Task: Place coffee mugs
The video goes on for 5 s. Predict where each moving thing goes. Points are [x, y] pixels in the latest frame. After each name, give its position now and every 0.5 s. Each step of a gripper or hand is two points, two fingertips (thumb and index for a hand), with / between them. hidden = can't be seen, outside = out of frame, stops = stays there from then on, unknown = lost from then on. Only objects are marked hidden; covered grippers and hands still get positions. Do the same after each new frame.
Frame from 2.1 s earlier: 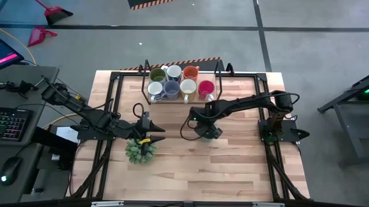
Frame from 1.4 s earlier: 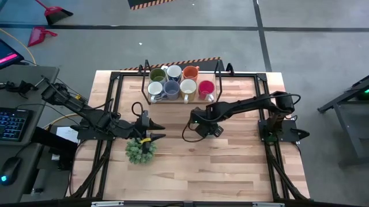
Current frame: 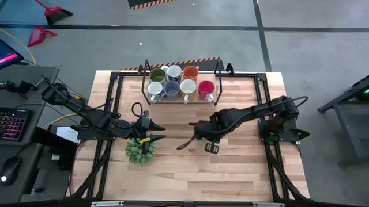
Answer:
robot's right gripper: [212, 136]/[212, 134] [208, 132]/[208, 130] [218, 122]/[219, 120] [214, 130]/[214, 128] [205, 134]/[205, 132] [204, 136]/[204, 134] [204, 137]/[204, 135] [203, 138]/[203, 137] [205, 127]/[205, 127] [208, 83]/[208, 83] [208, 56]/[208, 56]

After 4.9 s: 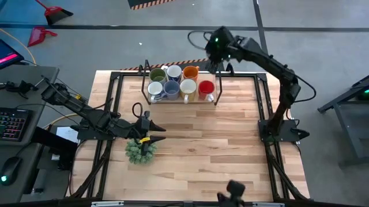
human hand: outside [229, 198]/[230, 188] [227, 200]/[227, 190] [222, 202]/[224, 192] [220, 203]/[222, 194] [220, 203]/[223, 195] [221, 204]/[223, 195] outside outside outside outside
robot's left gripper: [166, 131]/[166, 138] [167, 131]/[167, 137] [167, 129]/[167, 136] [167, 129]/[168, 136] [167, 129]/[168, 136] [167, 129]/[168, 136] [167, 130]/[167, 136] [167, 130]/[167, 137] [162, 124]/[162, 131] [165, 116]/[165, 122] [159, 118]/[158, 124]
robot's right gripper: [209, 59]/[209, 58] [204, 63]/[205, 62] [205, 70]/[205, 70] [203, 78]/[203, 77] [204, 83]/[204, 83] [203, 84]/[203, 82] [203, 82]/[203, 79] [203, 78]/[203, 74] [216, 98]/[216, 94] [218, 108]/[218, 104] [217, 112]/[217, 108]

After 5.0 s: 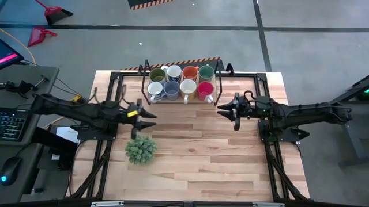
robot's left gripper: [159, 118]/[158, 124] [147, 120]/[146, 126] [147, 123]/[146, 129] [148, 124]/[147, 130] [148, 121]/[147, 127] stops
robot's right gripper: [217, 112]/[217, 108] [219, 118]/[219, 115] [219, 121]/[219, 117] [219, 121]/[219, 117] [221, 123]/[221, 119] [221, 124]/[221, 120] [224, 127]/[224, 123] [230, 126]/[229, 122] stops

